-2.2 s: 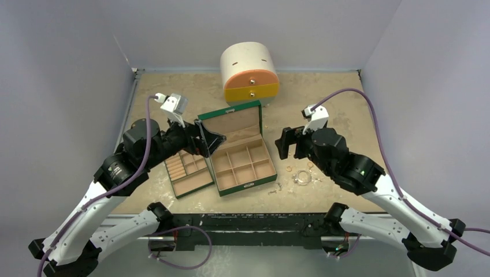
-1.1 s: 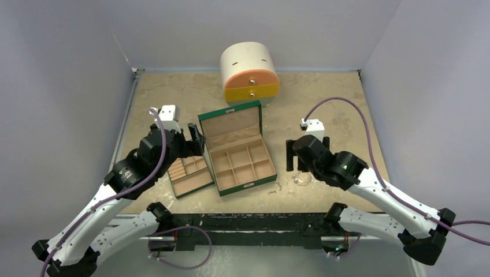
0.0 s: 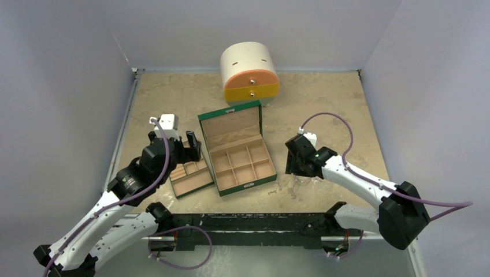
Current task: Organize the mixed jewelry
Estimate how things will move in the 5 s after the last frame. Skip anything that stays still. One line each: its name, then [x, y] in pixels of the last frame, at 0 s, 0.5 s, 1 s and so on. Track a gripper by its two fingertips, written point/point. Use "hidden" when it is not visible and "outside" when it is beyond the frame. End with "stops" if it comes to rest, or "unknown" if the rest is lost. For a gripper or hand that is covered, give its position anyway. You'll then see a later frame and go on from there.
robot's right gripper: [289, 170]/[301, 172] [293, 173]/[301, 174] [294, 174]/[298, 175] [293, 175]/[297, 176] [294, 175]/[297, 176] [295, 173]/[297, 173] [288, 157]/[290, 157] [262, 151]/[265, 151] [249, 153]/[251, 152] [247, 158]/[249, 157] [253, 158]/[254, 157]

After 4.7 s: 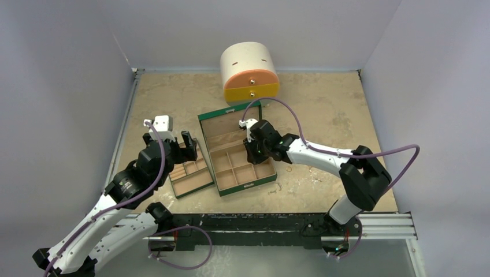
robot's left gripper: [172, 142]/[196, 141] [171, 142]/[196, 141] [171, 142]/[195, 141] [171, 142]/[195, 141] [171, 142]/[195, 141] [171, 142]/[195, 141] [168, 149]/[190, 141] [169, 172]/[182, 154] [182, 177]/[189, 160] [188, 179]/[191, 167] [189, 179]/[192, 170]
robot's right gripper: [249, 160]/[251, 159] [253, 155]/[254, 155] [252, 155]/[254, 154] [252, 155]/[257, 152] [252, 149]/[260, 146] [254, 150]/[261, 148] [259, 145]/[267, 143] [262, 145]/[269, 142] [264, 145]/[272, 143] stops

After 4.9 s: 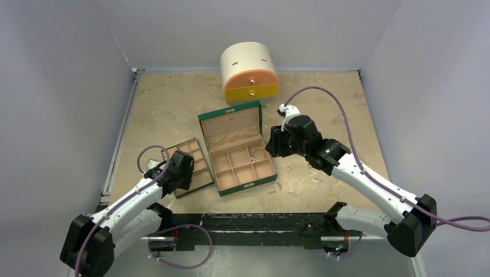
green tray with beige compartments: [188, 168] [188, 167] [183, 164] [176, 162] [167, 149] [160, 121] [168, 103] [191, 100] [228, 116] [251, 139] [253, 151]
robot's left gripper: [189, 179]/[192, 169] [189, 176]/[190, 170] [182, 174]/[183, 170] [170, 173]/[170, 172] [158, 159]/[158, 158] [144, 131]/[145, 129] [151, 106]/[152, 105] [175, 107]/[175, 106] [210, 120]/[211, 119] [243, 143]/[244, 143] [240, 158]/[240, 158]
robot's right gripper: [266, 147]/[274, 145] [267, 147]/[275, 145] [266, 148]/[274, 145] [267, 147]/[275, 145] [268, 146]/[276, 144] [269, 145]/[277, 143] [272, 146]/[281, 143] [283, 140]/[293, 137] [297, 135]/[308, 134] [306, 135]/[318, 135] [307, 136]/[320, 136]

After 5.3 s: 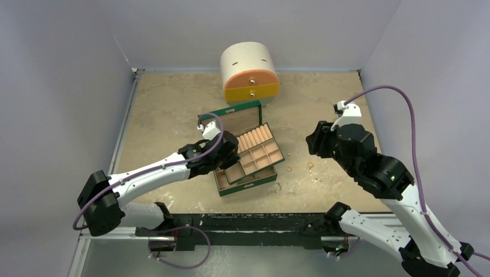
green tray with beige compartments: [250, 154] [247, 158] [245, 161] [244, 162] stops
robot's left gripper: [238, 158]/[239, 157] [235, 162]/[235, 161] [232, 164]/[233, 164] [230, 165]/[231, 165] [230, 166]/[231, 166] [222, 169]/[230, 165] [224, 144]/[235, 140] [204, 127]/[226, 125] [185, 132]/[207, 130] [183, 136]/[204, 135] [183, 135]/[204, 134]
robot's right gripper: [307, 136]/[319, 136] [304, 136]/[316, 136] [302, 134]/[313, 134] [301, 134]/[313, 134] [300, 136]/[312, 136] [295, 139]/[308, 139] [288, 141]/[300, 140] [288, 153]/[300, 152] [288, 150]/[298, 150] [288, 149]/[294, 149] [287, 150]/[292, 150]

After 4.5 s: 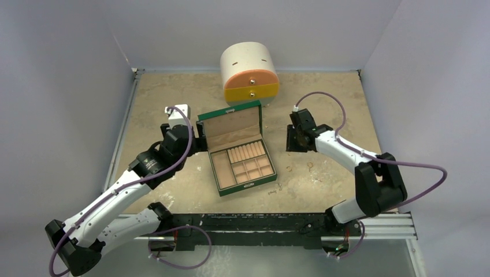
small gold ring: [289, 154] [289, 154] [289, 154] hidden hidden hidden hidden [260, 161] stops
robot's right gripper: [288, 149]/[294, 149] [287, 150]/[292, 151] [289, 149]/[289, 149] [288, 149]/[288, 149] [284, 140]/[284, 140] [266, 149]/[266, 149] [261, 155]/[261, 155] [260, 158]/[260, 158] [260, 158]/[263, 158] [269, 133]/[274, 132] [281, 120]/[285, 120]

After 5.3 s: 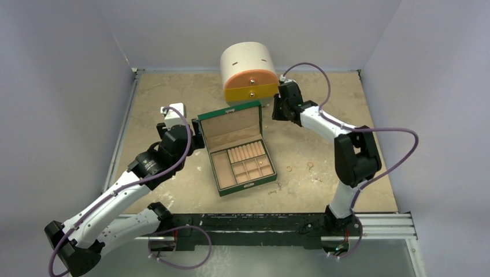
robot's right gripper: [273, 116]/[277, 116] [267, 120]/[271, 121] [266, 120]/[269, 120] [264, 120]/[267, 120] [262, 120]/[265, 121] [263, 123]/[265, 123] [265, 124]/[265, 124] [268, 125]/[268, 125] [268, 130]/[268, 130] [262, 147]/[262, 147] [265, 156]/[265, 156]

